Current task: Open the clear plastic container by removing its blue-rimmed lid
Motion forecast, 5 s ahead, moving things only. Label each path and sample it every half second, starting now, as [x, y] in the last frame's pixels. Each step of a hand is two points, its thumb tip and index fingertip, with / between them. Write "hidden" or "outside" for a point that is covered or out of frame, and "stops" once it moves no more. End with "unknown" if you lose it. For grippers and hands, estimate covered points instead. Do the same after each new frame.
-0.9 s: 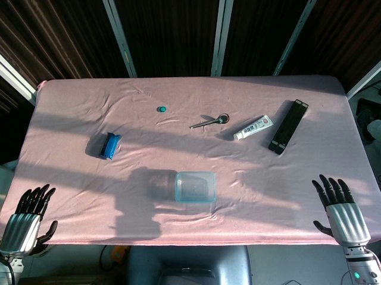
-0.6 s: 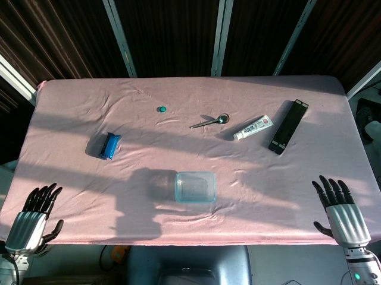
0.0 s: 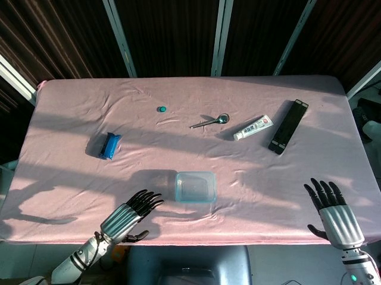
left robot hand: [148, 232]/[164, 201] [188, 209]/[203, 180] [187, 204]/[201, 175] [186, 201]/[200, 172] [190, 203]/[204, 174] [191, 201]/[205, 171] [191, 202]/[205, 171] [189, 202]/[203, 172] [187, 202]/[200, 172] stops
right robot hand: [308, 226]/[304, 185] [308, 226]/[304, 185] [310, 226]/[306, 185] [306, 226]/[302, 185] [290, 223]/[280, 184] [261, 216]/[247, 184] [231, 210]/[220, 192] [219, 207]/[212, 198] [214, 205]/[209, 199] [211, 204]/[208, 199] [210, 204]/[209, 199]

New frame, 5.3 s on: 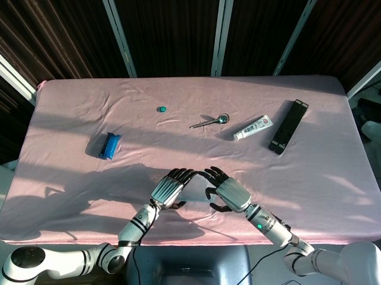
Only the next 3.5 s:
blue-rimmed lid: [195, 186] [196, 186] [196, 185] [196, 186] [196, 186] [196, 186] [209, 175] [235, 168]
clear plastic container: [195, 191] [195, 190] [195, 190] [195, 191] [195, 192] [194, 195] [193, 201] [193, 199]
left robot hand: [186, 202]/[198, 172] [185, 202]/[197, 172] [185, 202]/[198, 174] [185, 203]/[198, 175] [185, 203]/[196, 173] [181, 202]/[193, 175] [164, 192]/[173, 163] [143, 197]/[151, 167]
right robot hand: [210, 204]/[209, 199] [210, 202]/[210, 198] [210, 198]/[210, 194] [208, 194]/[209, 191] [207, 193]/[209, 192] [207, 192]/[209, 191] [218, 181]/[221, 181] [242, 174]/[237, 164]

